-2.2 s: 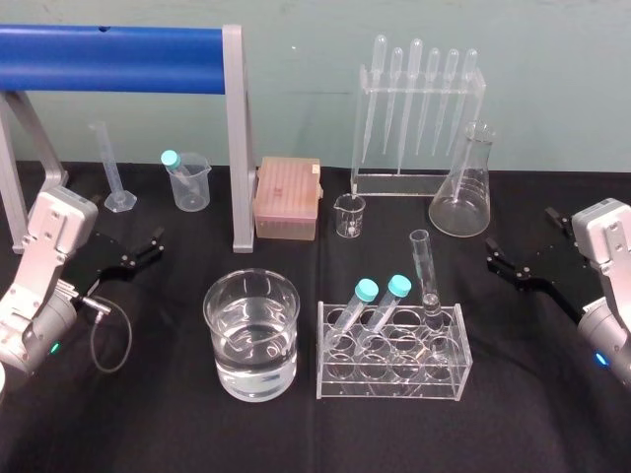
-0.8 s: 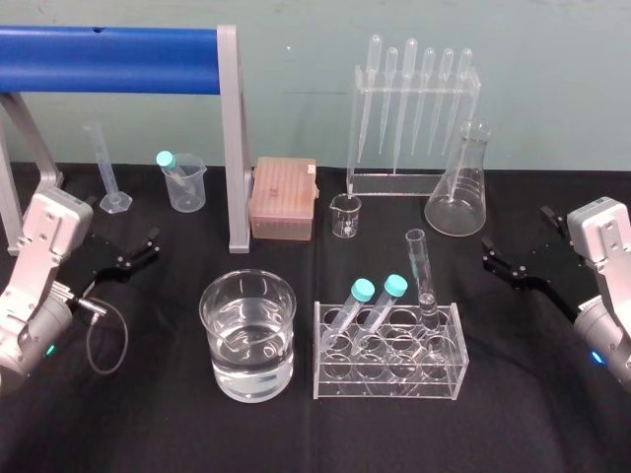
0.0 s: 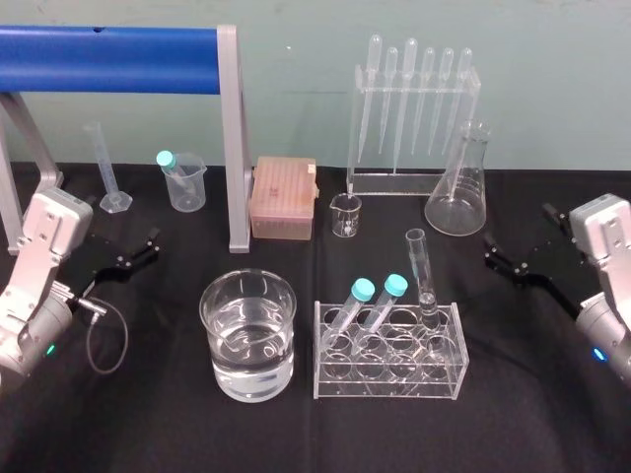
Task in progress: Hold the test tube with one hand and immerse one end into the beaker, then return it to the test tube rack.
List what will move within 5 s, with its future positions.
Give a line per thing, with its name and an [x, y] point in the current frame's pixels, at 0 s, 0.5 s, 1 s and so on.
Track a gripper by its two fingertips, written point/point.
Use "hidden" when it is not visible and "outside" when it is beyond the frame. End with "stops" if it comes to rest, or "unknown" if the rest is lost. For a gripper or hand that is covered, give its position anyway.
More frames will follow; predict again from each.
robot's right gripper: [487, 233]/[542, 206] [479, 177]/[531, 154] [438, 199]/[477, 161] [407, 243]/[440, 201] [391, 250]/[425, 213] [381, 257]/[415, 222] [379, 257]/[413, 223] [380, 260]/[413, 225] [382, 259]/[416, 224] [383, 256]/[413, 225] [392, 248]/[406, 233]

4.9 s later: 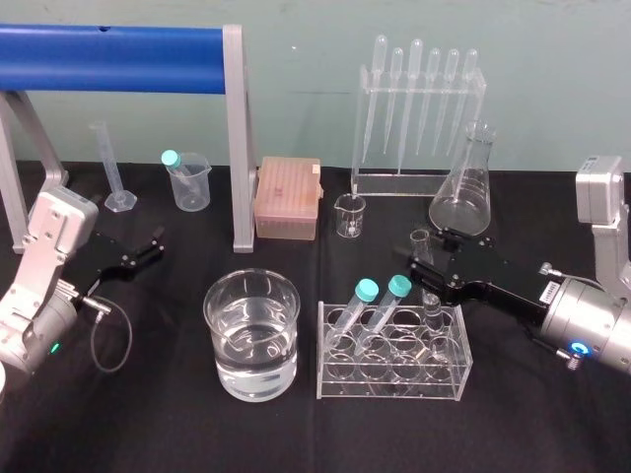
glass test tube: [426, 294] [432, 291] [429, 290] [440, 256] [448, 216] [444, 189] [444, 190] [444, 190] [444, 190] [444, 190] [405, 199]
teal-capped tube: [346, 314] [346, 314] [346, 314] [344, 301] [344, 316] stops
teal-capped tube: [378, 314] [378, 314] [378, 314] [375, 299] [380, 316] stops
robot's right gripper: [390, 249]/[407, 231] [397, 245]/[405, 237] [397, 245]/[405, 237] [415, 208]/[424, 200] [433, 156]/[442, 149] [429, 132]/[438, 126] [429, 133]/[439, 126] [430, 133]/[439, 126] [430, 133]/[439, 127] [430, 133]/[439, 127] [421, 127]/[429, 119]

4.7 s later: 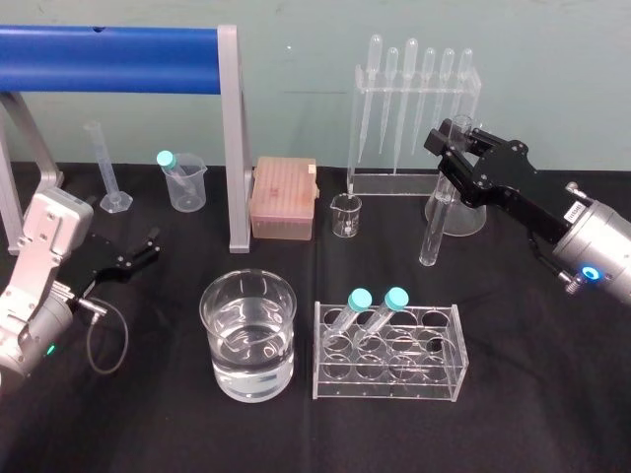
glass test tube: [444, 190] [380, 205] [316, 220] [252, 235] [250, 247] [248, 260] [246, 273] stops
robot's right gripper: [430, 133]/[439, 127] [394, 116]/[402, 108] [277, 134]/[282, 122] [216, 183]/[218, 171] [196, 210]/[199, 199] [199, 224]/[202, 213] [206, 232]/[209, 221] stops

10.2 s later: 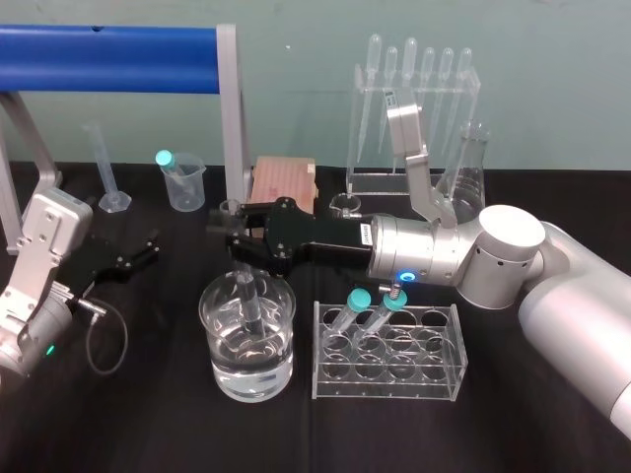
glass test tube: [245, 273] [241, 263] [250, 234] [317, 154] [412, 171] [467, 206] [467, 238] [450, 256] [444, 266] [436, 278] [435, 284]
robot's right gripper: [205, 231]/[208, 220] [205, 231]/[208, 220] [211, 185]/[213, 173] [307, 80]/[312, 67] [412, 98]/[420, 88] [458, 153]/[467, 145] [441, 183]/[449, 175] [424, 199]/[432, 192] [417, 209]/[425, 201] [412, 227]/[420, 220] [410, 232]/[418, 225]

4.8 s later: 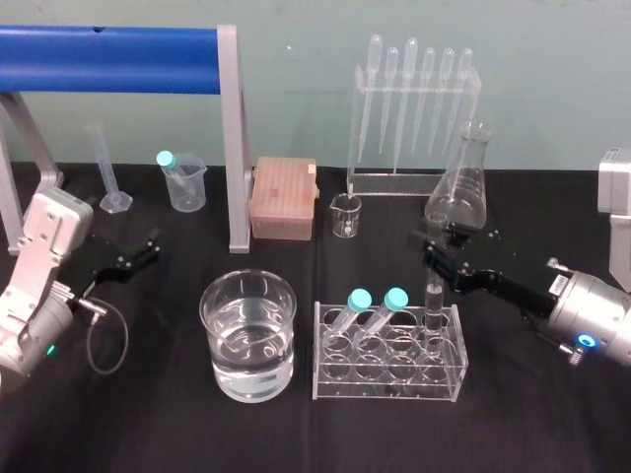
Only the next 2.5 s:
robot's right gripper: [410, 232]/[418, 225] [411, 231]/[419, 224] [402, 235]/[423, 217] [397, 242]/[430, 212] [429, 173]/[471, 140] [483, 167]/[538, 147]

